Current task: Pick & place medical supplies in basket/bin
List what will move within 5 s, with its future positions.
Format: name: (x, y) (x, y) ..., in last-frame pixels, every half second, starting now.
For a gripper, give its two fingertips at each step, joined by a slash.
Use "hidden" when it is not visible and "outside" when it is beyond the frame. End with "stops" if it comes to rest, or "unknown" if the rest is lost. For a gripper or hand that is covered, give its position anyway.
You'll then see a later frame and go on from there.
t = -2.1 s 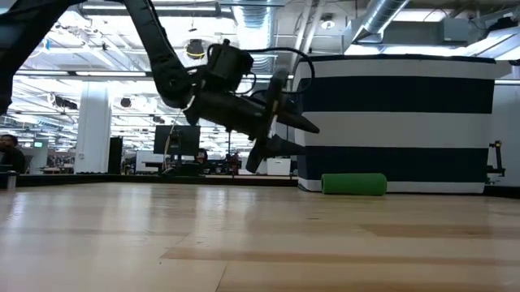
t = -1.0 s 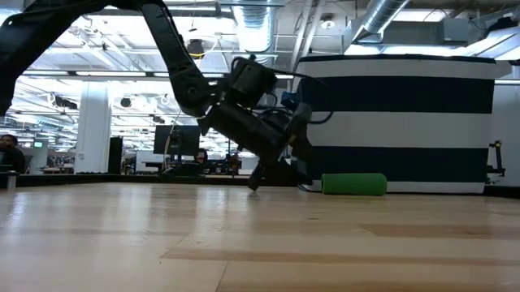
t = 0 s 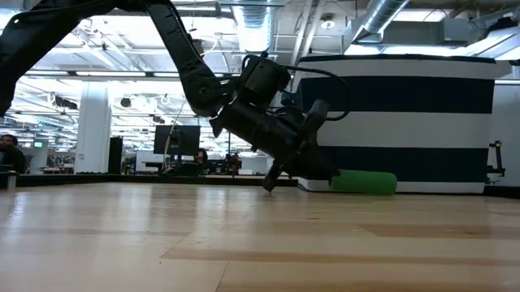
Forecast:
green bandage roll: (363, 182) (372, 65) (441, 2) hidden hidden hidden hidden hidden hidden hidden hidden
robot's left gripper: (338, 174)/(338, 174) (344, 61)/(344, 61) outside outside outside outside (465, 67)/(503, 30) (267, 20)/(266, 18) (161, 35)/(161, 35) (124, 66)/(124, 66) (117, 56)/(117, 56)

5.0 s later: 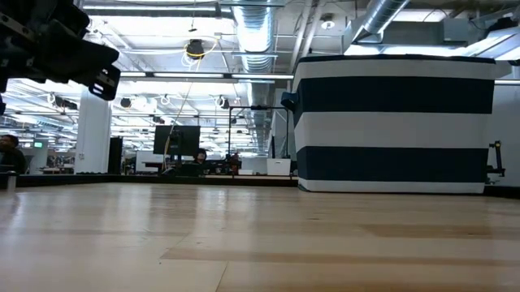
robot's left gripper: (117, 56)/(117, 56) (121, 67)/(121, 67) (122, 66)/(122, 66) (123, 59)/(123, 59) stops
robot's right gripper: outside outside outside outside outside outside (442, 4)/(420, 17) (439, 28)/(421, 37) (440, 65)/(423, 73) (441, 83)/(425, 94) (442, 90)/(427, 100)

